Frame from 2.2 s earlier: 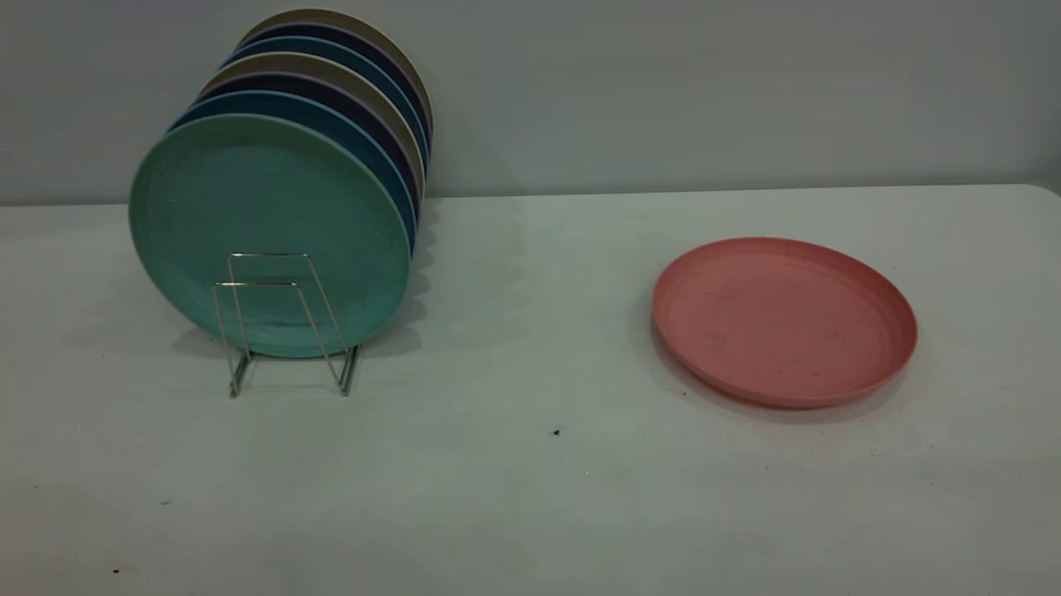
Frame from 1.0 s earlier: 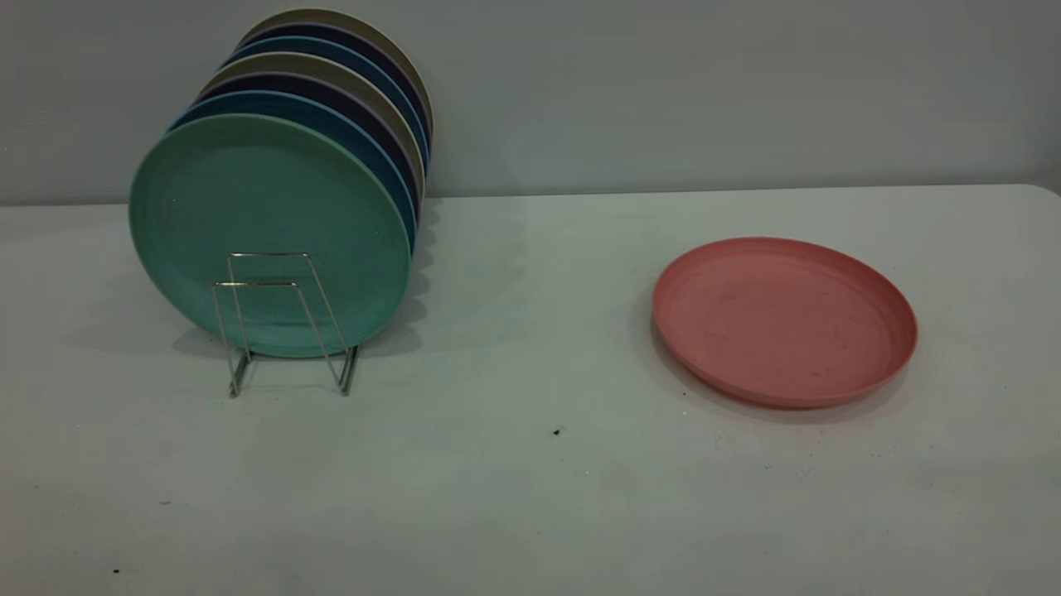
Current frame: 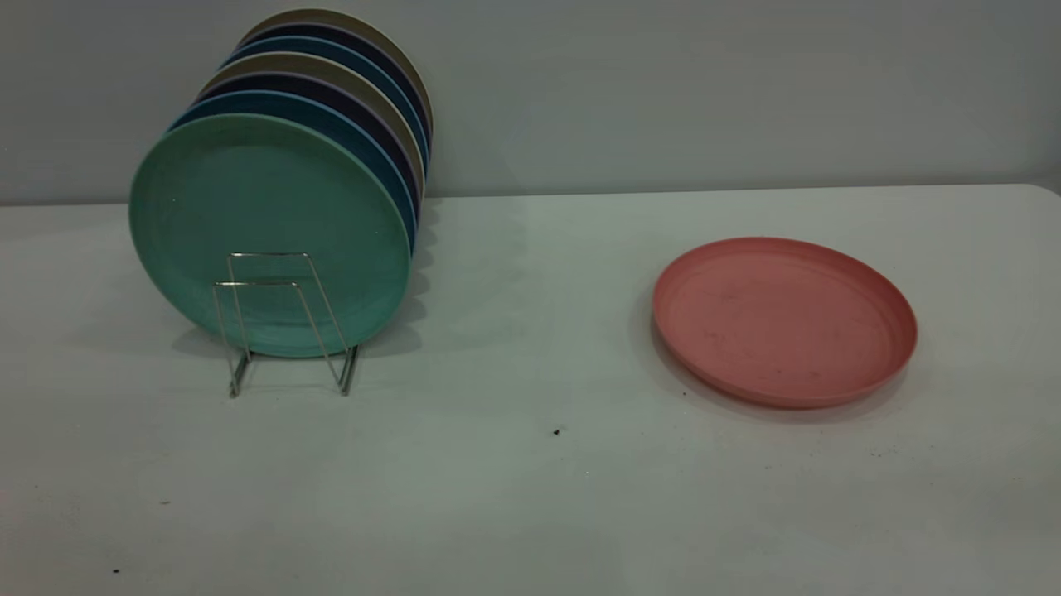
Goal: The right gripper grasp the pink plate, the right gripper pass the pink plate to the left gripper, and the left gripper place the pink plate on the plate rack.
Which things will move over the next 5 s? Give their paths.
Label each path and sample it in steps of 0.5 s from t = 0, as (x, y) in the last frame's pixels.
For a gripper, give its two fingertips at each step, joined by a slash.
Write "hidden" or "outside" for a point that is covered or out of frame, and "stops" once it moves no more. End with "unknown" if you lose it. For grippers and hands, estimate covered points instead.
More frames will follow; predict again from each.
pink plate: (784, 321) (784, 321) (784, 321) (784, 321) (784, 321) (782, 321) (732, 316) (655, 287) (596, 265) (550, 258) (372, 204)
robot's left gripper: outside outside (180, 93)/(233, 70) (396, 157)/(446, 141) (472, 193)/(523, 186) (474, 196)/(525, 189) (473, 191)/(525, 184) (489, 235)/(540, 223) (520, 223)/(544, 216) (519, 205)/(530, 204) (352, 97)/(358, 103)
robot's right gripper: outside outside (934, 218)/(996, 246) (881, 294)/(932, 319) (897, 324)/(938, 355) (865, 324)/(895, 353) (830, 329)/(831, 330) (747, 259)/(748, 260) (697, 263)/(698, 264) (704, 167)/(724, 184) outside

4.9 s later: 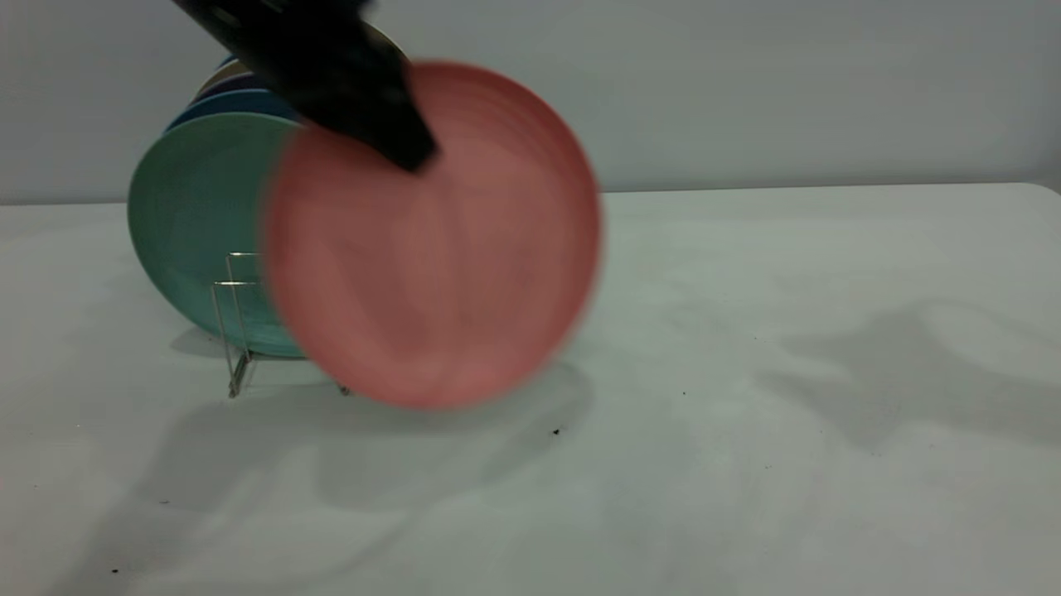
pink plate: (433, 235) (188, 112) (167, 102) (180, 133) (187, 142) (206, 187) (228, 228) (254, 263) stops
robot's left gripper: (418, 148)/(426, 153) (194, 4)/(193, 17) (200, 5)/(195, 20) (212, 42)/(207, 57) (216, 55)/(212, 69) (237, 102)/(233, 116) (246, 132)/(241, 149) (249, 123)/(239, 162) (209, 13)/(206, 53) outside outside

